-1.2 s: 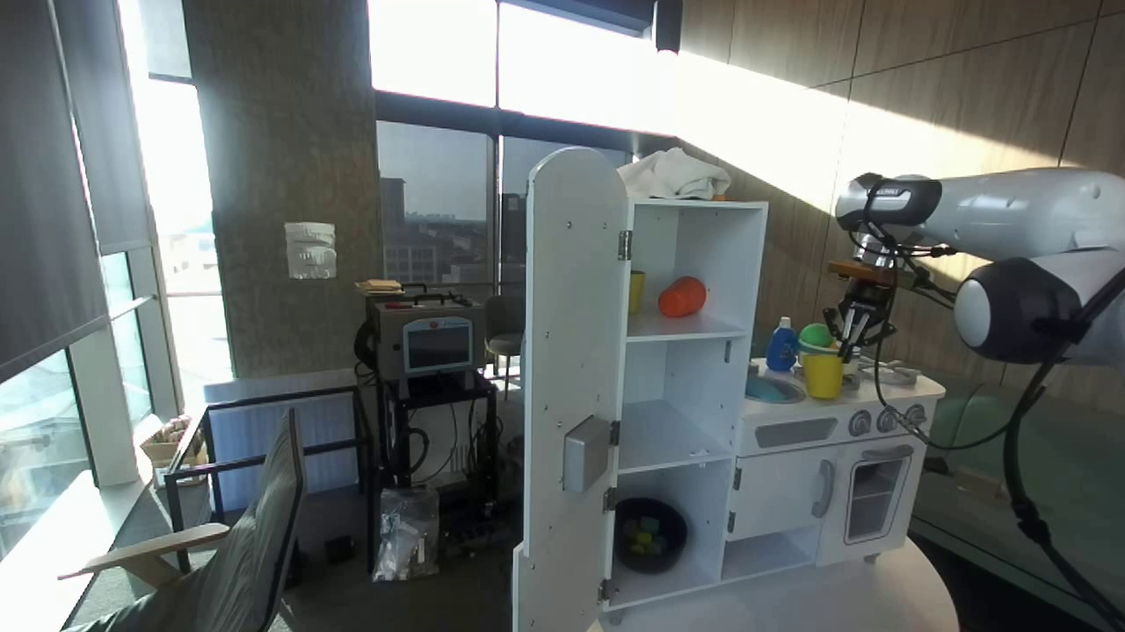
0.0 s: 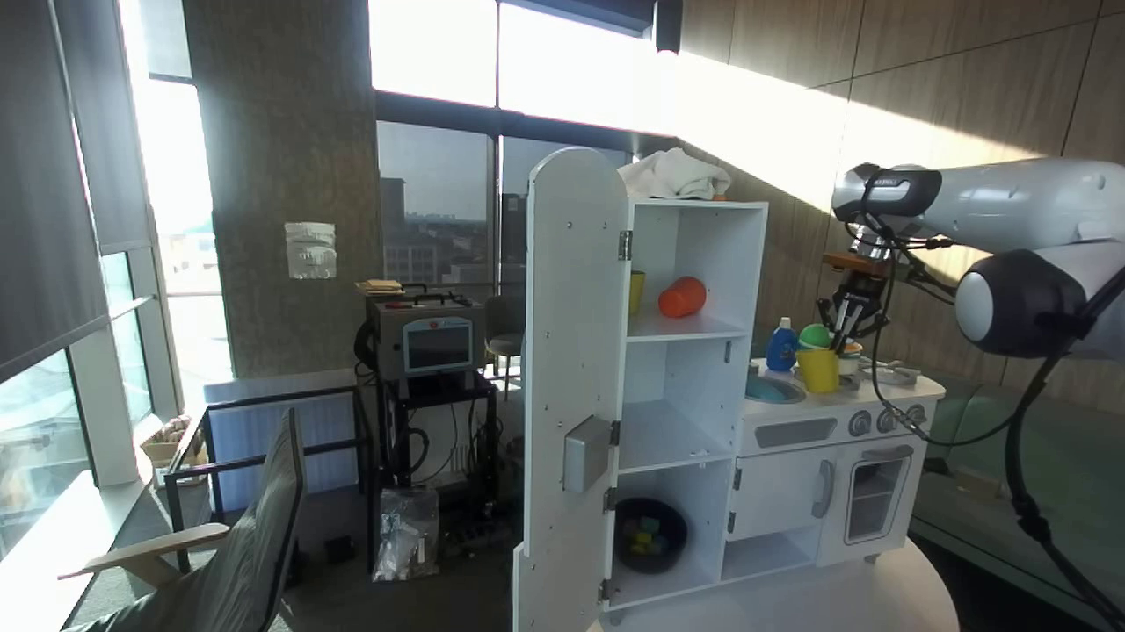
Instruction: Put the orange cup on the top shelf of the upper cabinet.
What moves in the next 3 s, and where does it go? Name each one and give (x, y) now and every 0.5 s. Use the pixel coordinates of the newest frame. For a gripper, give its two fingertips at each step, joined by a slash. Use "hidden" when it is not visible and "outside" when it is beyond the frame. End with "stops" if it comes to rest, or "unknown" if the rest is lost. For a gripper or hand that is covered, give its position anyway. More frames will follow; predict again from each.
yellow cup: (817, 370) (824, 374) (824, 375) (826, 373) (829, 370) (818, 372) (791, 377)
gripper: (841, 355)/(836, 353) (845, 349)/(840, 347) (837, 352)/(832, 350) (839, 352)/(834, 350) (855, 353)/(849, 351) (861, 373)/(856, 372) (857, 380)/(849, 377)

